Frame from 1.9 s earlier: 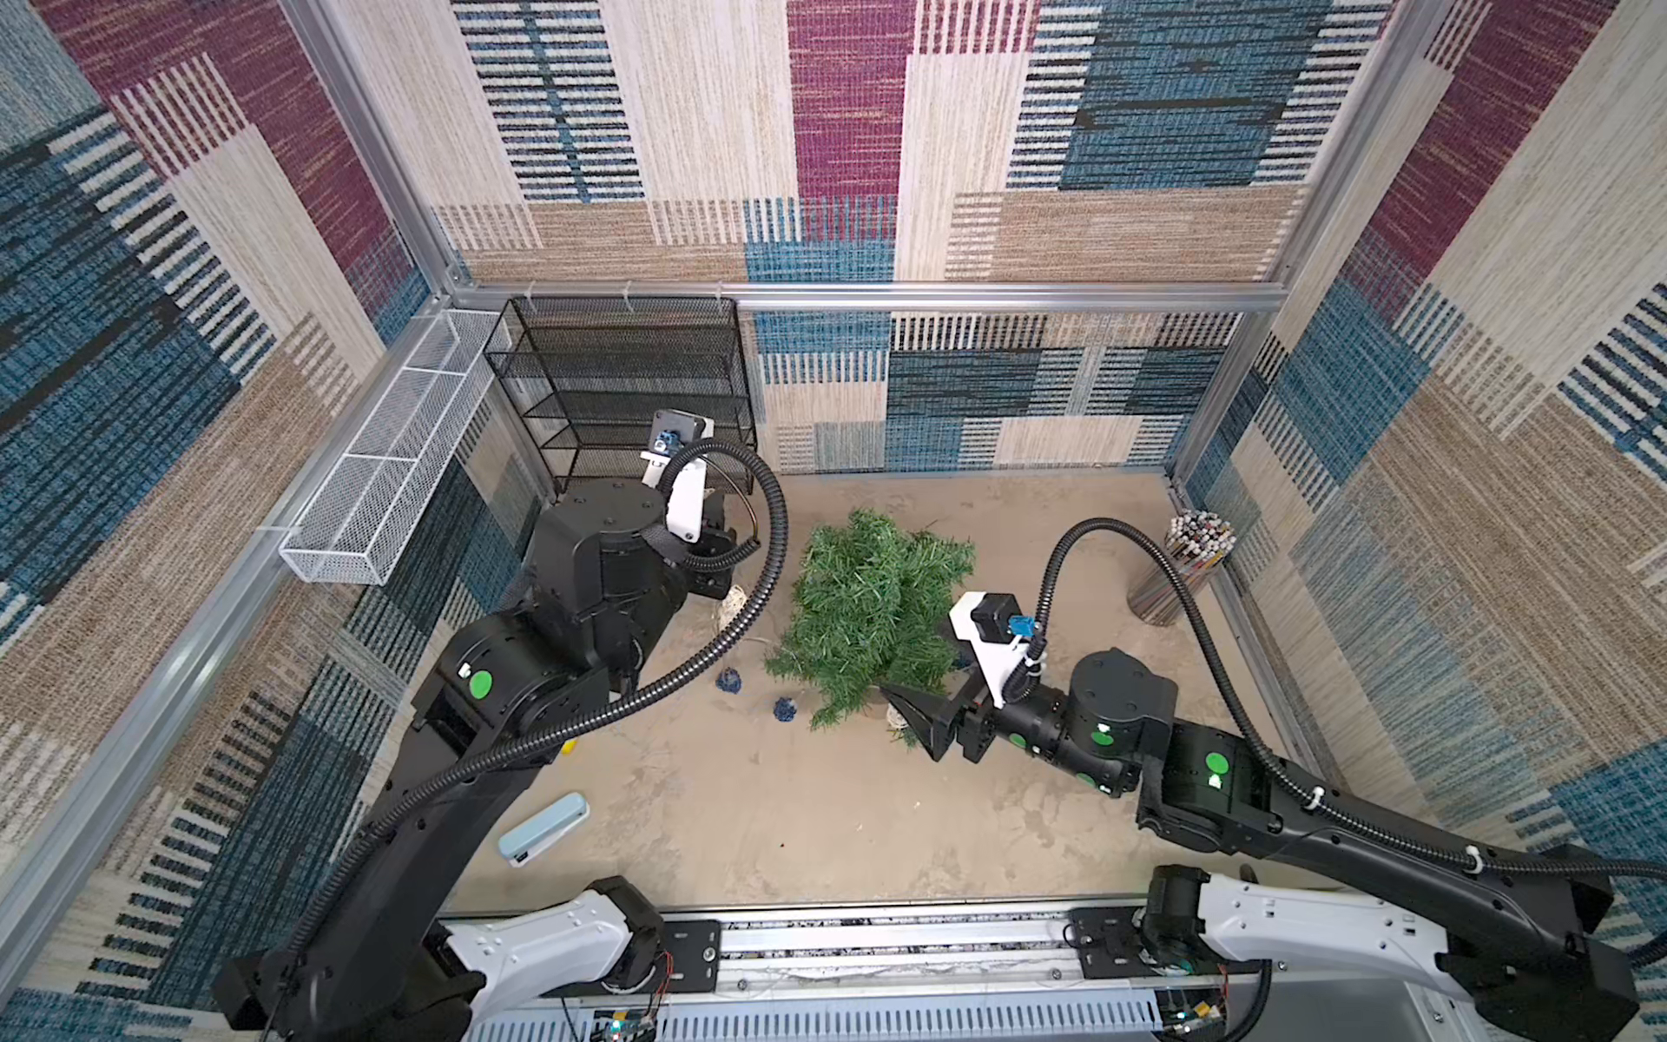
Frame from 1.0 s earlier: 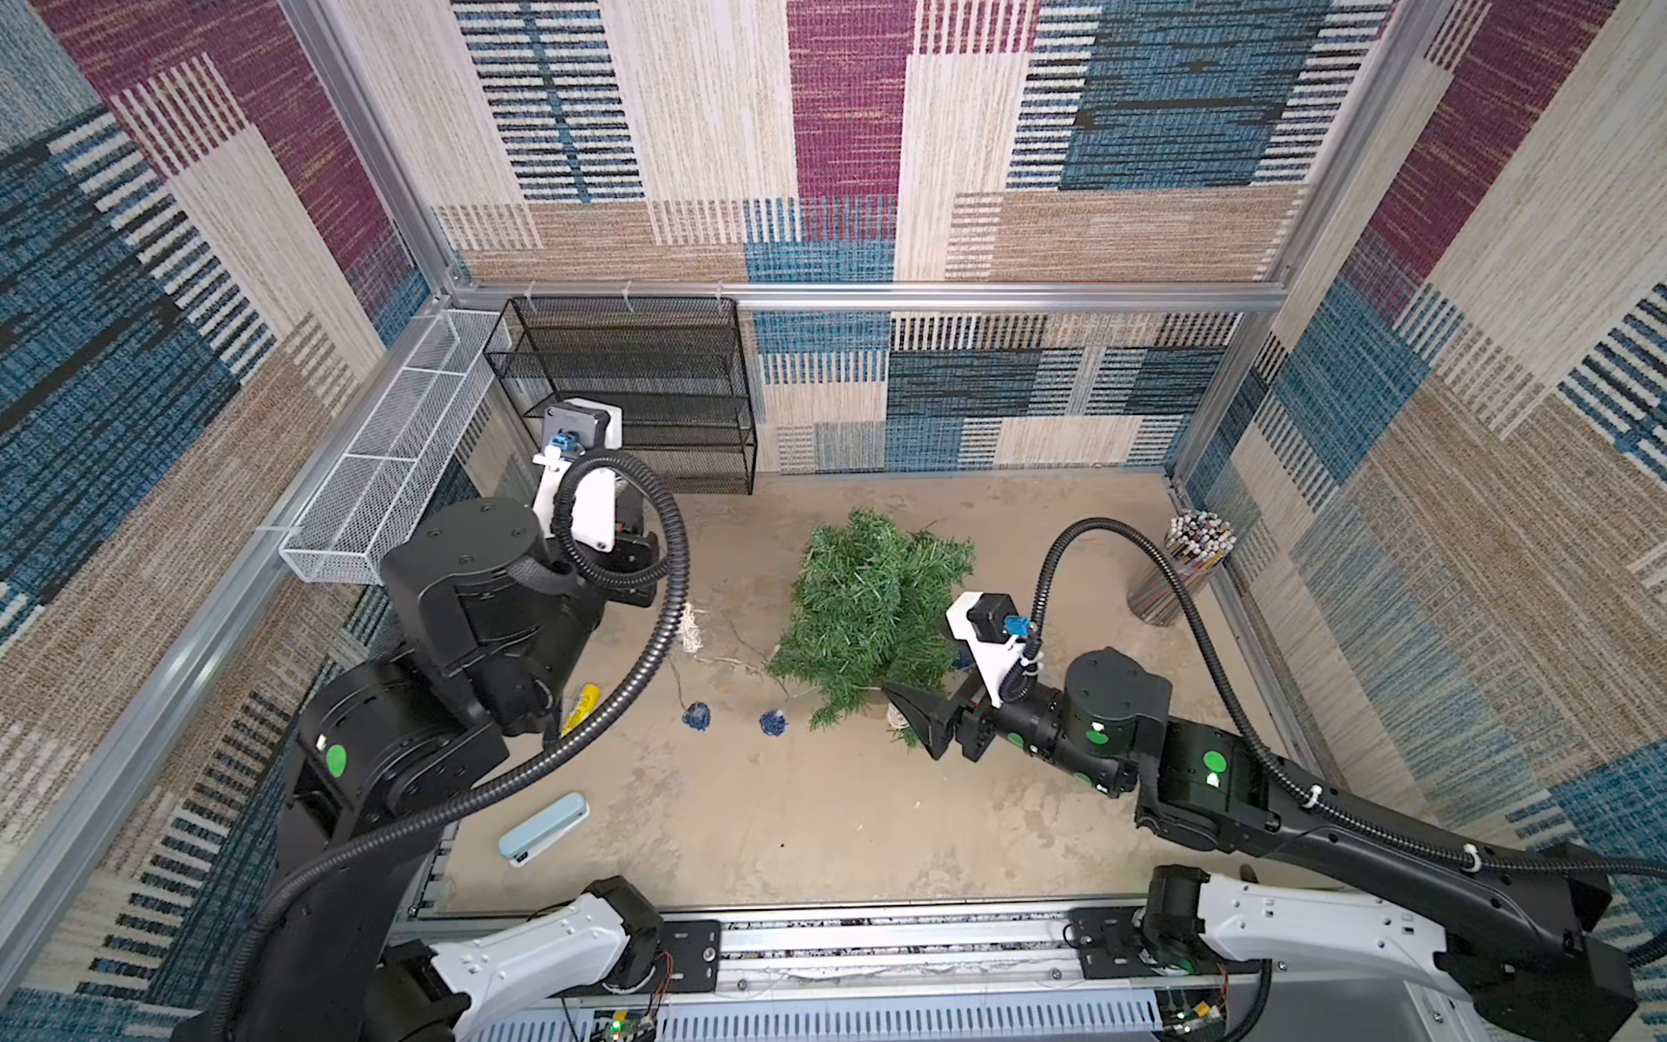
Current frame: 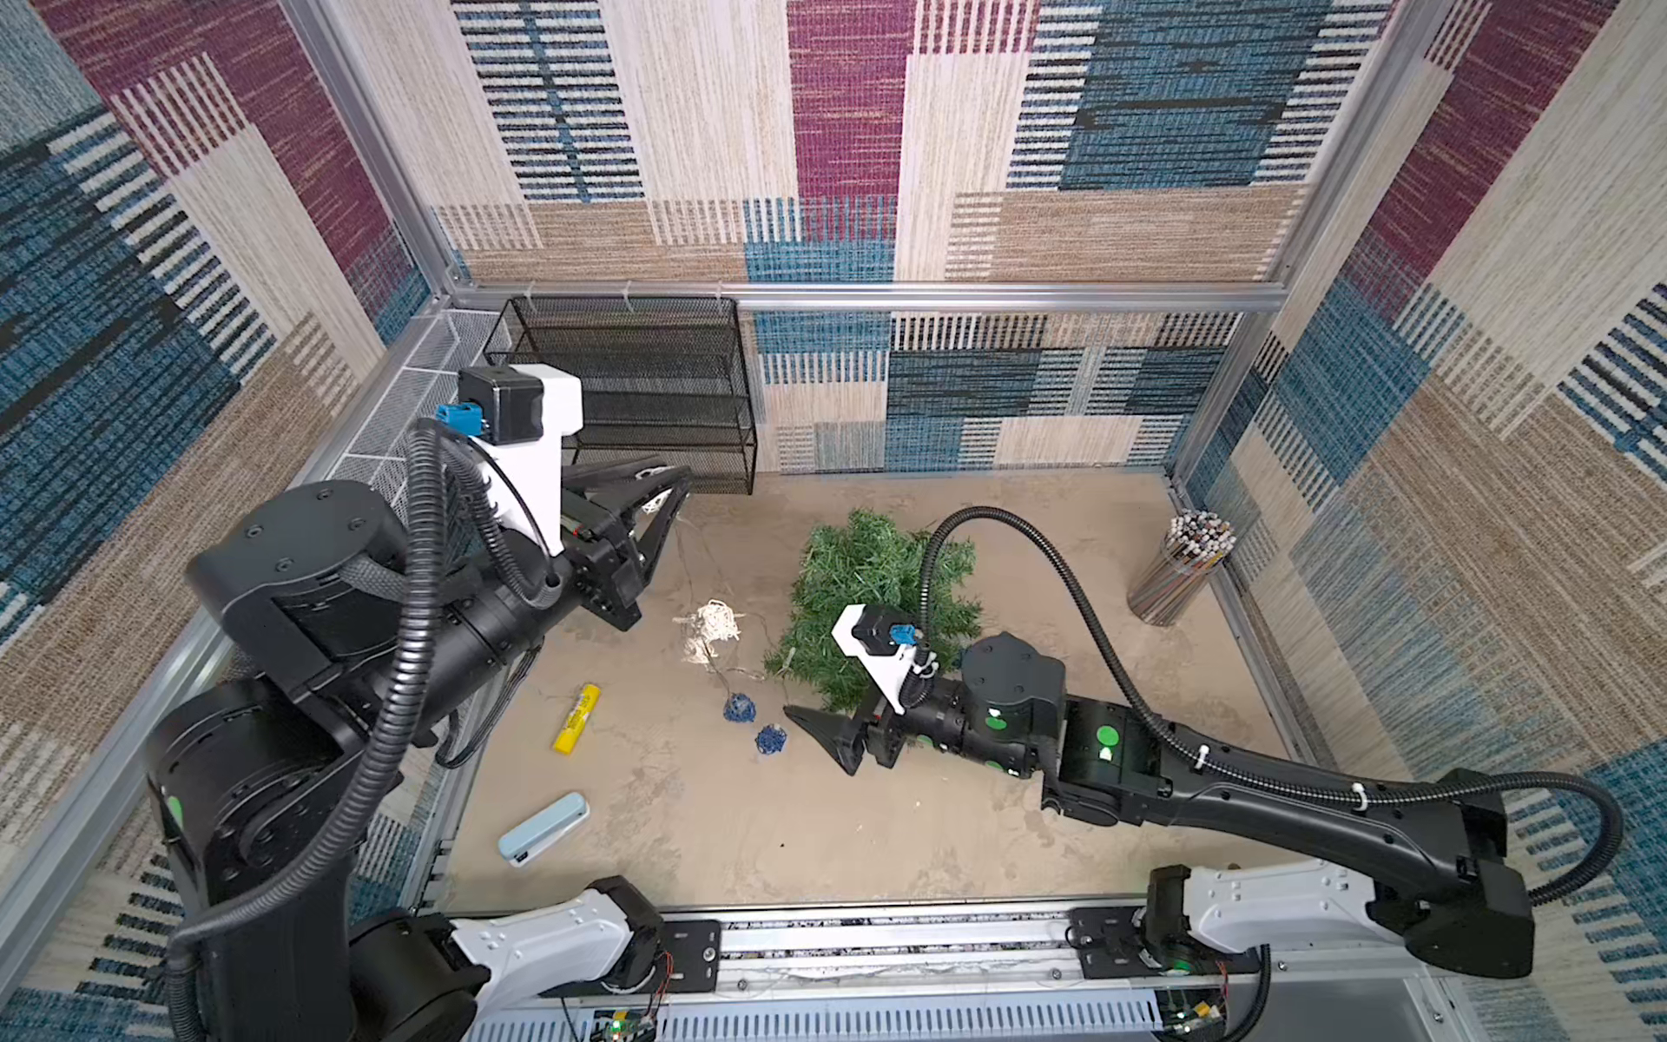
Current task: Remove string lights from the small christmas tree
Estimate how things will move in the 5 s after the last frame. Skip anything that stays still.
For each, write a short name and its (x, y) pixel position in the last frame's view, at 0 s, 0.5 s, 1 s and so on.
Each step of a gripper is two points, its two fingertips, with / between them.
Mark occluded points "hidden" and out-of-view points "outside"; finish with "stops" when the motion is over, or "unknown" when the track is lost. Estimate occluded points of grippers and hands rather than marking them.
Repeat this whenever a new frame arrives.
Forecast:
string lights with white and blue balls: (737, 675) (753, 655) (754, 643) (746, 639) (746, 638) (748, 642) (757, 662) (771, 662) (754, 662) (744, 646) (757, 665)
left gripper: (688, 469)/(690, 477) (723, 441)/(728, 450) (744, 431)/(749, 442) (745, 435)/(750, 445) (744, 439)/(750, 449) (746, 449)/(751, 459) (733, 474)/(736, 482) (726, 477)/(731, 486) (720, 457)/(725, 467) stops
right gripper: (784, 709)/(839, 643) (747, 678)/(794, 620) (745, 678)/(786, 614) (755, 706)/(787, 616) (733, 701)/(774, 620) (704, 670)/(763, 630) (733, 650)/(752, 639) (743, 650)/(780, 621) (717, 690)/(781, 629) (711, 683)/(765, 616) (704, 679)/(757, 626)

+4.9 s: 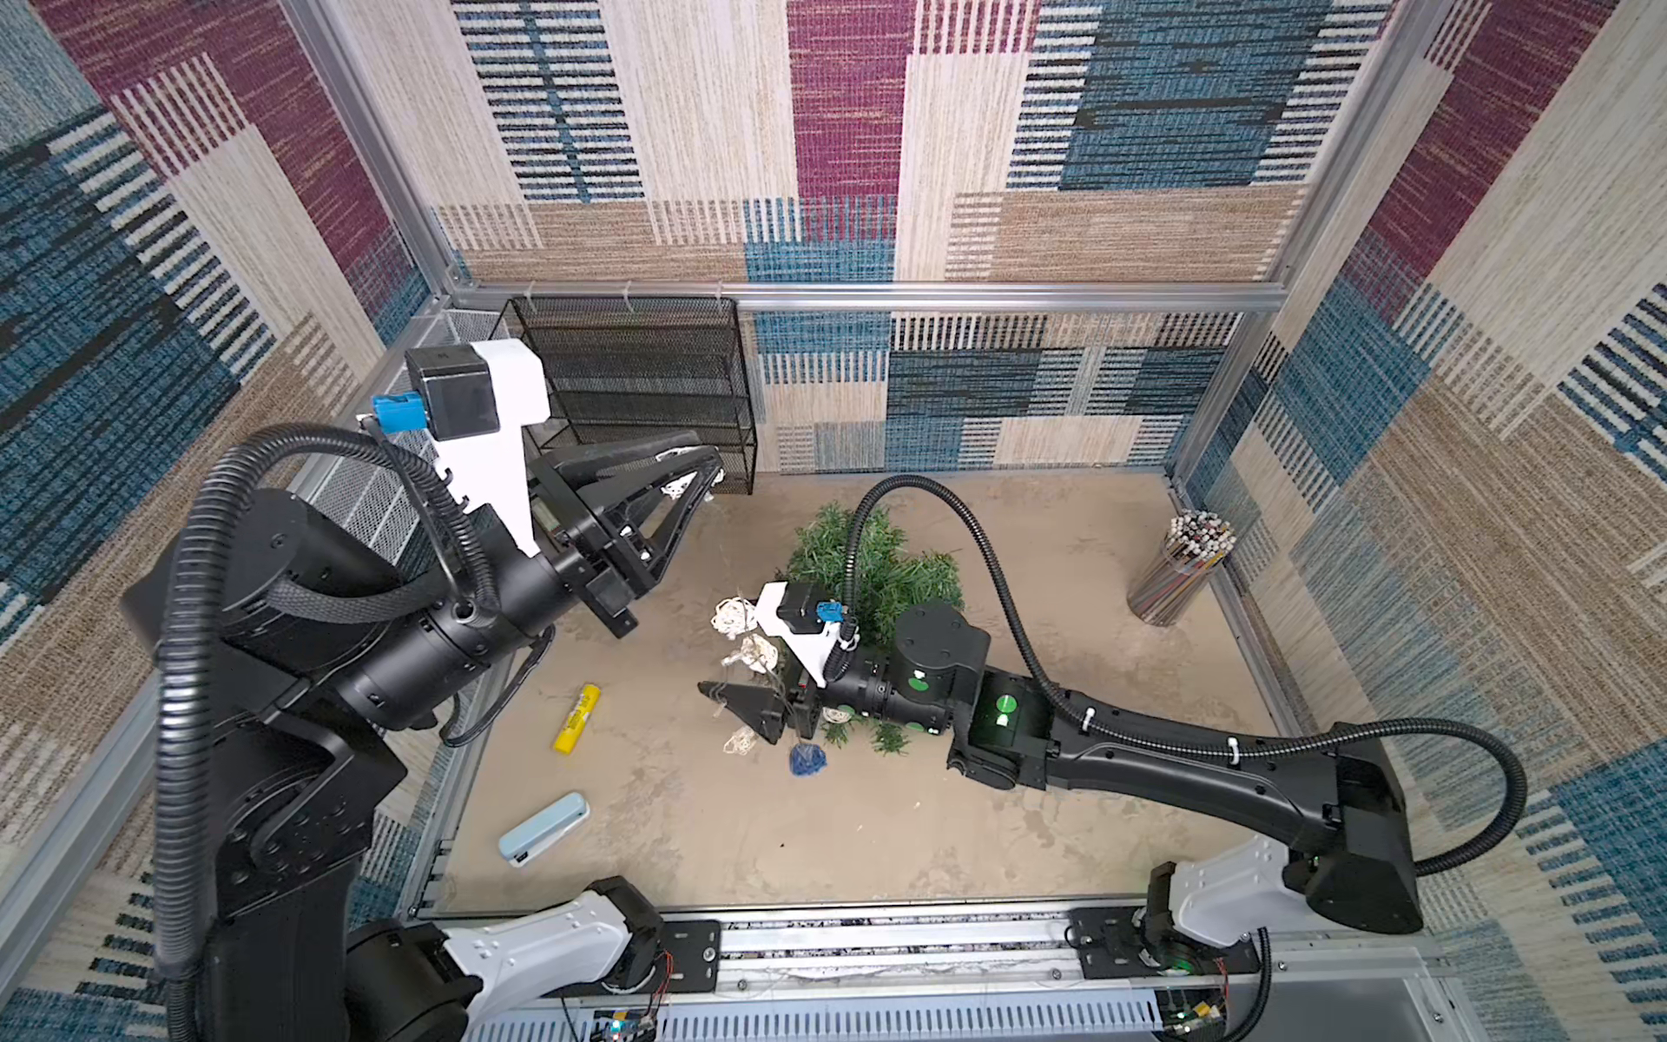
string lights with white and blue balls: (758, 662) (751, 679) (747, 668) (752, 662) (770, 653) (781, 638) (799, 638) (824, 639) (876, 629) (953, 622) (1023, 596)
left gripper: (716, 451)/(721, 461) (706, 451)/(712, 461) (703, 445)/(708, 456) (723, 446)/(728, 457) (746, 448)/(751, 458) (768, 445)/(772, 456) (756, 463)/(760, 472) (752, 482)/(756, 490) (802, 482)/(804, 493) (856, 488)/(859, 498) (912, 495)/(915, 506)
right gripper: (695, 685)/(758, 623) (739, 653)/(753, 637) (752, 703)/(779, 610) (731, 718)/(764, 622) (714, 678)/(770, 605) (723, 638)/(729, 630) (740, 633)/(744, 624) (770, 630)/(773, 620) (859, 611)/(864, 601) (965, 599)/(972, 588) (1091, 554)/(1103, 541)

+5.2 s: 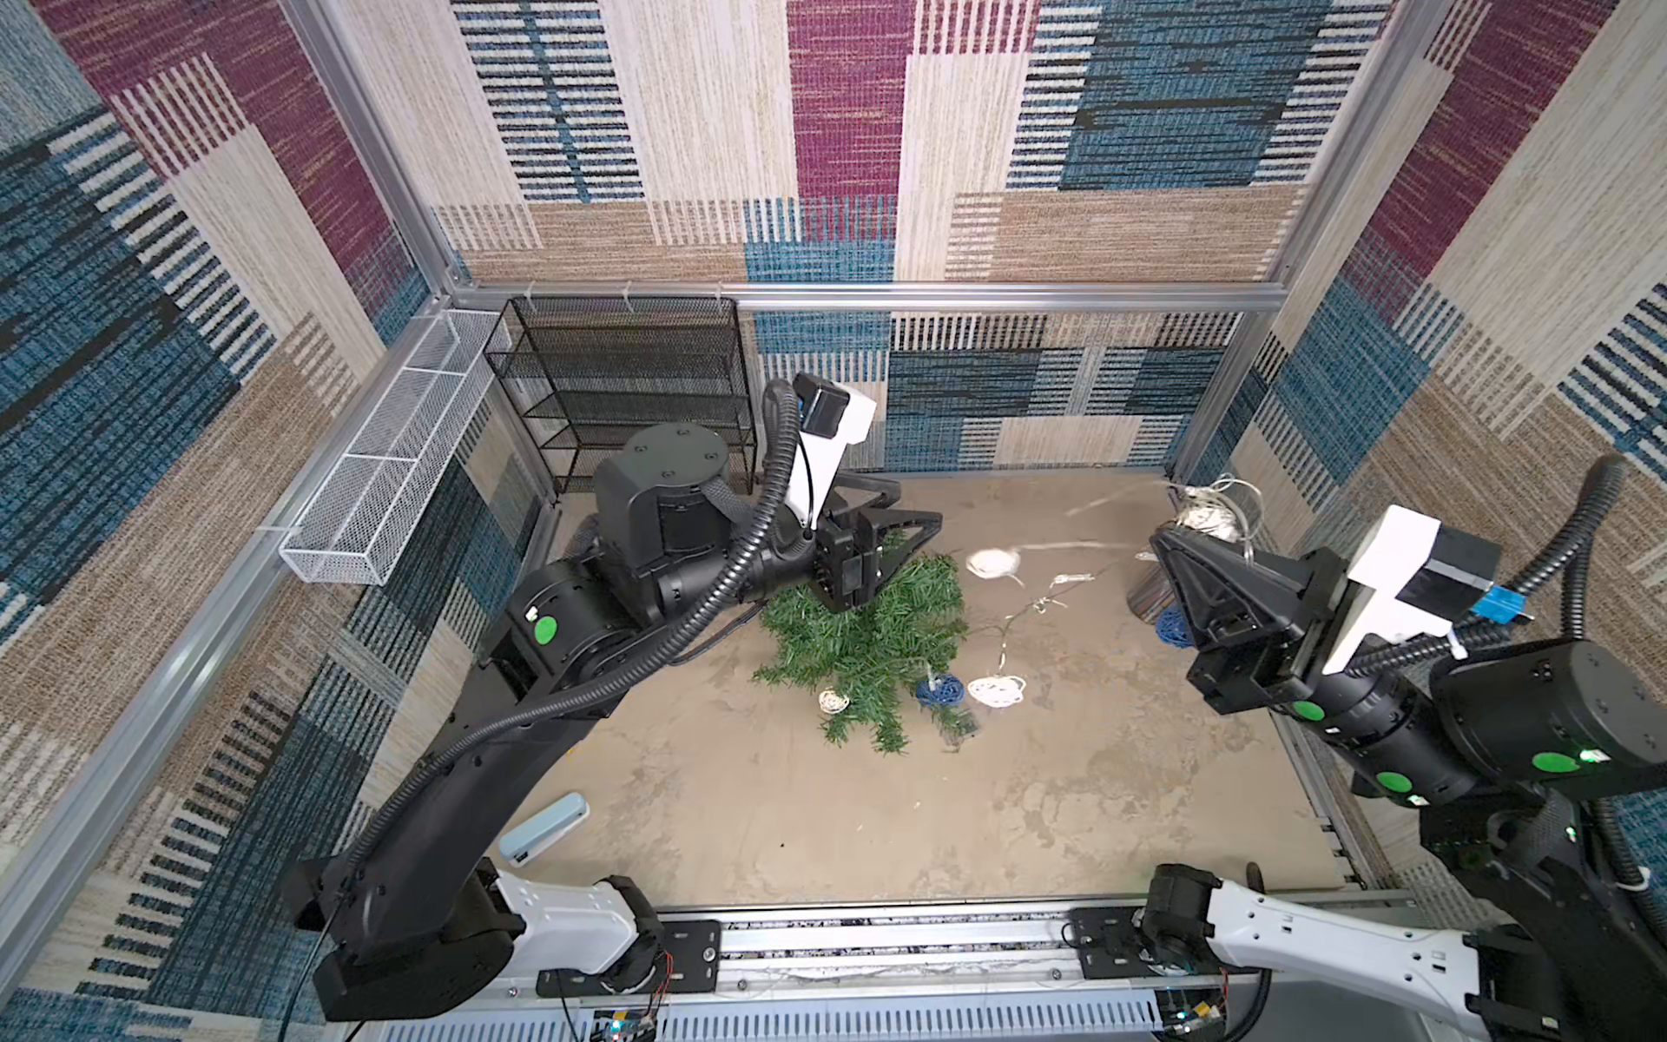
string lights with white and blue balls: (1055, 599) (1019, 627) (1020, 624) (1017, 621) (978, 635) (944, 644) (958, 661) (1016, 654) (1051, 647) (1063, 656) (1074, 673)
left gripper: (901, 485)/(940, 521) (876, 607)/(905, 634) (852, 680)/(883, 699) (867, 669)/(894, 690) (849, 675)/(869, 692) (804, 700)/(820, 714) (832, 698)/(839, 706) (937, 669)/(942, 677) (1033, 619)/(1038, 627) (1080, 605)/(1086, 613) (1111, 601)/(1116, 608)
right gripper: (1149, 539)/(1162, 526) (1069, 549)/(1079, 536) (1062, 548)/(1072, 535) (1058, 552)/(1069, 538) (1016, 563)/(1024, 550) (980, 574)/(990, 561) (1008, 578)/(1016, 565) (1057, 555)/(1066, 544) (1109, 531)/(1119, 522) (1152, 523)/(1162, 517) (1150, 548)/(1160, 541)

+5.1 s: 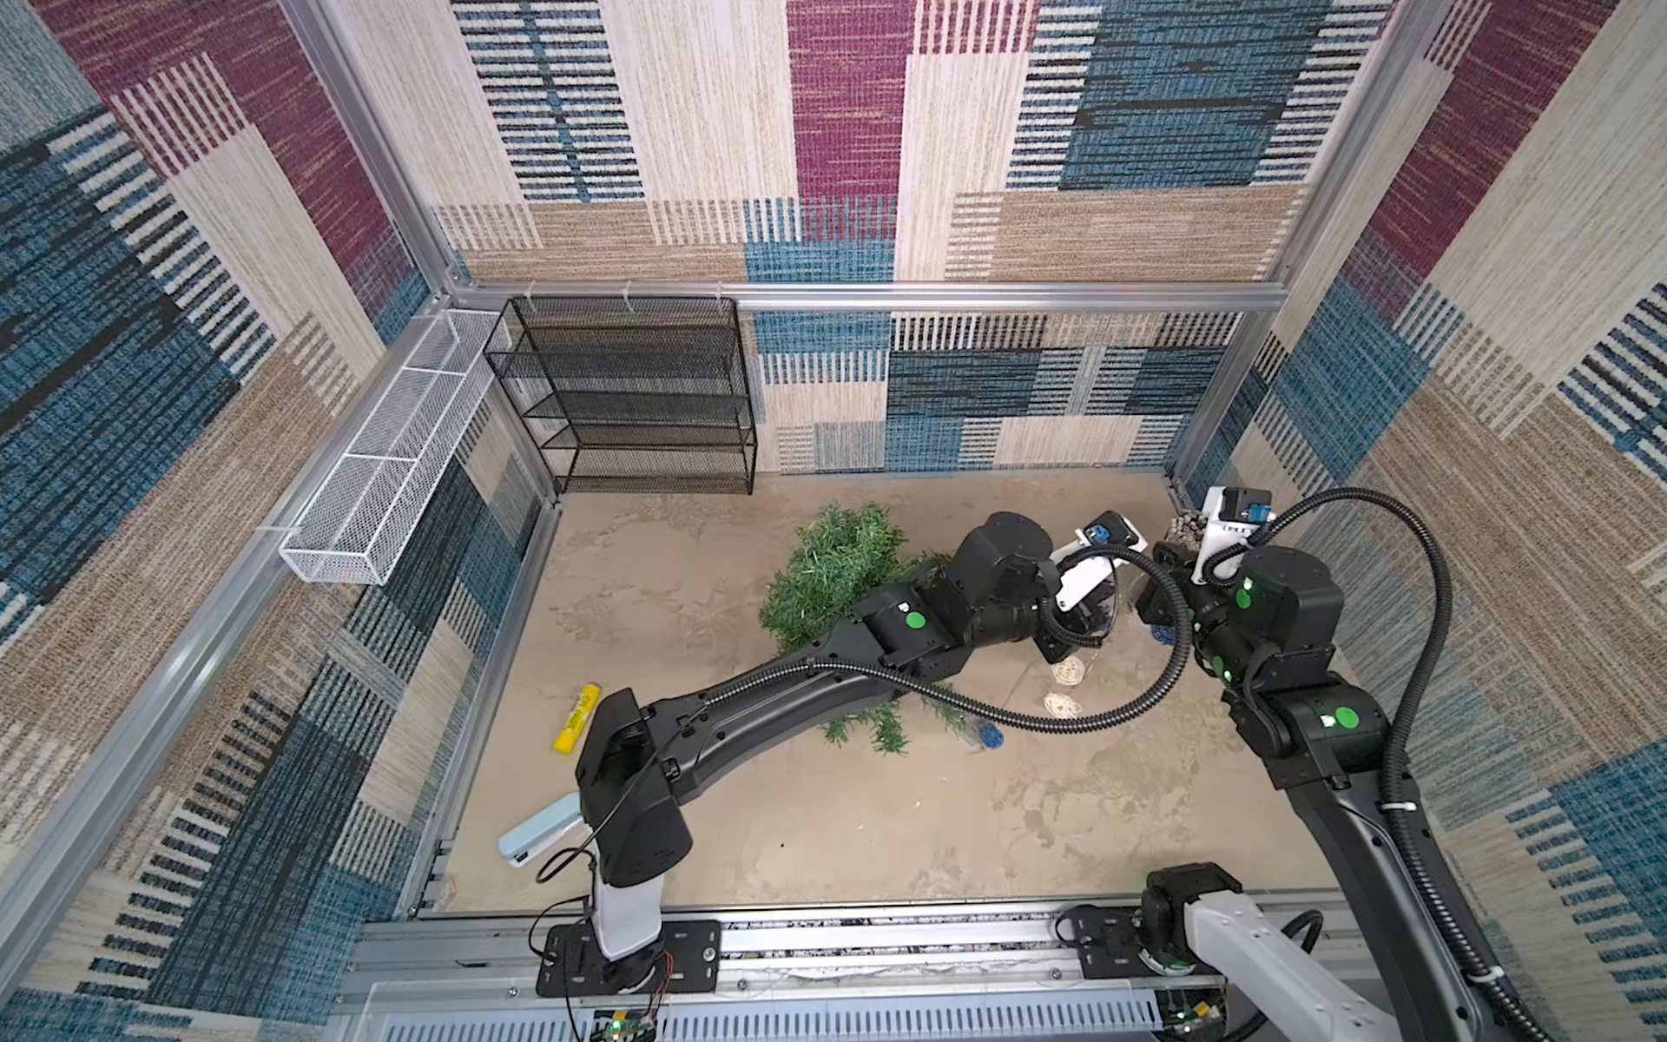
string lights with white and blue balls: (1076, 675) (1120, 646) (1146, 641) (1112, 651) (1107, 633) (1089, 672) (1074, 689) (1052, 687) (1037, 683) stops
left gripper: (1115, 599)/(1120, 607) (1196, 557)/(1201, 565) (1214, 539)/(1219, 547) (1183, 552)/(1188, 560) (1156, 537)/(1162, 544) (1136, 612)/(1141, 620) (1125, 614)/(1143, 642) (1007, 560)/(1032, 580) (824, 518)/(851, 520) (686, 569)/(715, 571) (693, 638)/(721, 641)
right gripper: (1149, 552)/(1159, 544) (1180, 578)/(1188, 570) (1196, 573)/(1203, 565) (1185, 578)/(1193, 570) (1180, 573)/(1188, 565) (1170, 570)/(1177, 563) (1135, 592)/(1154, 567) (1082, 598)/(1102, 572) (1050, 597)/(1067, 571) (1094, 612)/(1104, 579) (1065, 649)/(1078, 610)

